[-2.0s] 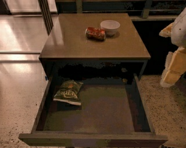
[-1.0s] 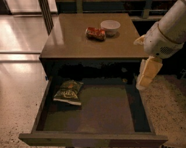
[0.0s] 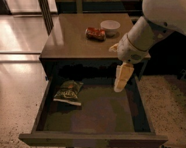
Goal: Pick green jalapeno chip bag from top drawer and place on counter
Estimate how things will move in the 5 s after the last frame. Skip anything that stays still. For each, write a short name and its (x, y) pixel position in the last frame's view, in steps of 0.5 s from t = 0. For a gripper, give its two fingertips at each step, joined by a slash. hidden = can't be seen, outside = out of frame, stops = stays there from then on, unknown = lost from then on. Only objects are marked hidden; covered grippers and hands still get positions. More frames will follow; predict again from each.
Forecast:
robot gripper: (110, 50)/(117, 90) (93, 53)/(104, 91) (87, 61)/(96, 96) (84, 69)/(91, 100) (79, 68)/(85, 99) (70, 69)/(77, 99) (63, 74)/(71, 103) (60, 81)/(67, 110) (61, 84)/(68, 113) (63, 85)/(69, 112) (65, 86)/(70, 111)

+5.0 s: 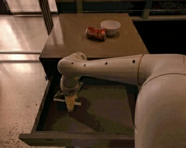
green jalapeno chip bag: (69, 92) (68, 94) (68, 95) (67, 95) (67, 95) (65, 81) (65, 63) (69, 46) (69, 37) (70, 35) (71, 35)
robot gripper: (65, 86)/(70, 111) (65, 94)/(68, 104) (65, 96)/(67, 101) (65, 96)/(66, 100) (64, 96)/(66, 100) (62, 79)/(65, 84) (62, 58)/(65, 63) (66, 38)/(68, 45) (66, 29)/(67, 36) (66, 26)/(68, 34) (67, 28)/(69, 34)

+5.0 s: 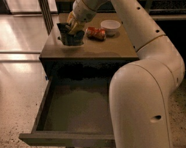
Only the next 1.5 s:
green jalapeno chip bag: (71, 35) (74, 38) stops
robot gripper: (67, 28)/(69, 34) (71, 30)/(73, 36) stops

